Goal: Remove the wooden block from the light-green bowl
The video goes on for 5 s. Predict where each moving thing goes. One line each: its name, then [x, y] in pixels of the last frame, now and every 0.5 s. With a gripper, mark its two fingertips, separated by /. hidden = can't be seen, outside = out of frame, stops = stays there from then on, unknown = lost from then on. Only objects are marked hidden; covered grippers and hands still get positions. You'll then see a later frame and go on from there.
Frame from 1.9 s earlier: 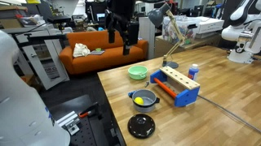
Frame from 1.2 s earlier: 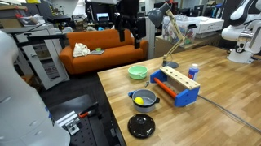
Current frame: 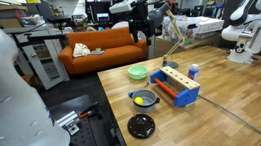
gripper: [149, 45]/[137, 43] [146, 43]/[135, 42] [146, 44]/[136, 42] [146, 45]/[136, 43] [149, 50]/[141, 48] [146, 52]/[139, 49] [145, 52]/[138, 50] [141, 58]/[134, 56] [140, 63]/[133, 60] [140, 63]/[133, 60] [139, 70]/[132, 66]

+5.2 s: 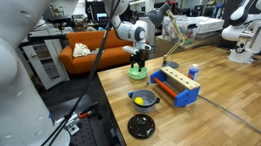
small wooden block: [139, 74] [139, 74] [139, 74] [139, 74] [139, 74] [139, 74] [138, 74] [138, 73] [138, 71] [138, 67] [136, 67]
gripper: [140, 71]/[132, 68] [140, 71]/[133, 68] [140, 72]/[133, 68] [141, 76]/[135, 72] [141, 76]/[135, 72] [140, 76]/[135, 73] [140, 76]/[137, 74] [139, 75]/[137, 73] [140, 73]/[137, 71] [141, 68]/[138, 66] [138, 67]/[135, 65]

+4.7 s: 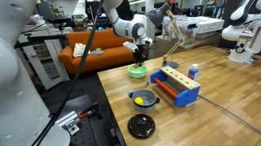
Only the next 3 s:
small wooden block: [138, 65] [135, 68] [131, 72] [126, 77] [124, 80] [125, 82] [125, 84]
gripper: [140, 66]/[137, 64] [137, 69]/[134, 66] [132, 76]/[130, 73] [124, 80]/[124, 77] [125, 82]/[126, 78] [125, 83]/[126, 77] [123, 79]/[124, 72]

